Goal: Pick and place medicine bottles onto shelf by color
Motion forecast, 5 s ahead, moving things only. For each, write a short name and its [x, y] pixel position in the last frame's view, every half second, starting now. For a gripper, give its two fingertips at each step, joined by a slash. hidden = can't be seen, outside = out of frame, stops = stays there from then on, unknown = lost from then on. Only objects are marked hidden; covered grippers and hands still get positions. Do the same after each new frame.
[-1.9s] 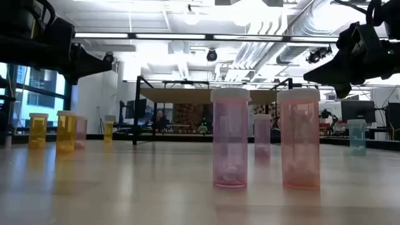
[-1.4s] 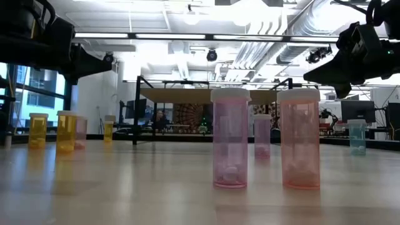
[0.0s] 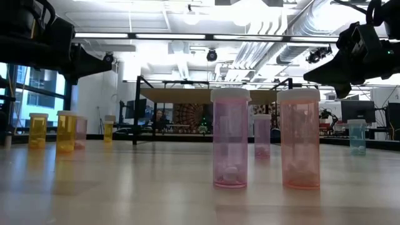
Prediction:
robot's right gripper: [304, 79]/[304, 79] [304, 79]/[304, 79] [304, 79]/[304, 79] [304, 79]/[304, 79] [304, 79]/[304, 79] [304, 78]/[304, 78] [304, 78]/[304, 78] [303, 71]/[303, 73] [305, 36]/[304, 44] [308, 37]/[309, 45] [332, 65]/[336, 71]

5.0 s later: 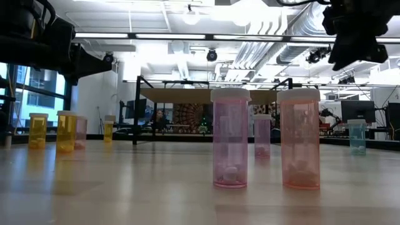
robot's right gripper: [332, 65]/[336, 71] [353, 73]/[358, 78] [365, 78]/[371, 83] [358, 91]/[368, 95] [354, 105]/[367, 107] [359, 105]/[371, 106] [359, 104]/[373, 105] [350, 112]/[363, 113] [349, 123]/[363, 124] [349, 128]/[363, 128] [351, 130]/[359, 130]

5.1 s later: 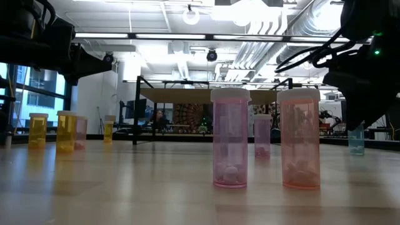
teal pill bottle: [356, 137] [348, 129] [319, 99] [283, 68] [269, 61] [259, 61] [257, 71] [254, 85] [258, 89] stops
robot's right gripper: [351, 130]/[358, 130] [342, 120]/[350, 121] [313, 91]/[320, 92] [277, 62]/[282, 64] [266, 57]/[270, 58] [258, 54]/[262, 55] [253, 68]/[256, 69] [252, 83]/[255, 83] [254, 85]/[258, 86] stops

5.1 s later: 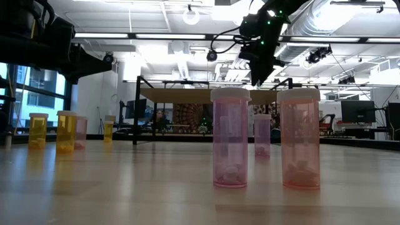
robot's left gripper: [112, 68]/[112, 68] [112, 69]/[112, 69] [112, 68]/[112, 68] [112, 69]/[112, 68] [112, 69]/[112, 68] [112, 70]/[112, 67] [112, 59]/[111, 53] [111, 64]/[110, 56] [111, 68]/[113, 56] [92, 94]/[98, 86] [82, 112]/[89, 107]
robot's right gripper: [254, 86]/[258, 87] [253, 86]/[259, 87] [251, 85]/[258, 86] [251, 85]/[258, 84] [250, 83]/[257, 83] [248, 66]/[255, 67] [255, 37]/[262, 39] [259, 30]/[265, 32] stops

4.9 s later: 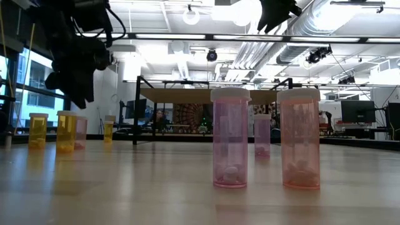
salmon pink pill bottle: [79, 133] [79, 133] [79, 133] [79, 133] [79, 133] [95, 116] [124, 84] [140, 63] [147, 56] [151, 54] [150, 54]
robot's left gripper: [83, 109]/[90, 103] [79, 118]/[85, 114] [77, 123]/[83, 121] [83, 125]/[87, 124] [83, 125]/[85, 124] [97, 113]/[99, 111] [127, 79]/[129, 75] [143, 56]/[144, 52] [149, 51]/[150, 46] stops
robot's right gripper: [259, 31]/[265, 33] [259, 32]/[265, 34] [259, 32]/[265, 34] [259, 32]/[265, 34] [259, 32]/[265, 34] [259, 32]/[265, 34] [257, 31]/[263, 34] [246, 17]/[249, 23] [217, 16]/[218, 23] [206, 21]/[209, 25] [227, 50]/[232, 49]

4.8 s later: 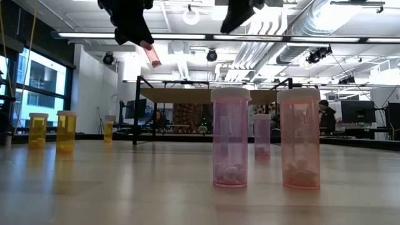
salmon pink pill bottle: [151, 54] [150, 54] [158, 56] [167, 58] [174, 58] [179, 54] [181, 52] [181, 52] [185, 49] [196, 43] [208, 36]
robot's left gripper: [151, 49]/[152, 45] [150, 50]/[152, 45] [152, 49]/[154, 44] [160, 48]/[162, 43] [174, 54]/[176, 49] [179, 49]/[181, 43] [180, 48]/[182, 42] [180, 48]/[182, 42] [181, 47]/[183, 40] [180, 46]/[182, 38] [168, 34]/[171, 27]
robot's right gripper: [225, 36]/[229, 36] [211, 51]/[215, 52] [188, 35]/[194, 38] [176, 38]/[182, 42] [178, 48]/[183, 51] [178, 50]/[183, 54] [178, 50]/[181, 53] [178, 51]/[180, 53] [179, 51]/[181, 53] [183, 57]/[185, 59] [196, 47]/[199, 49]

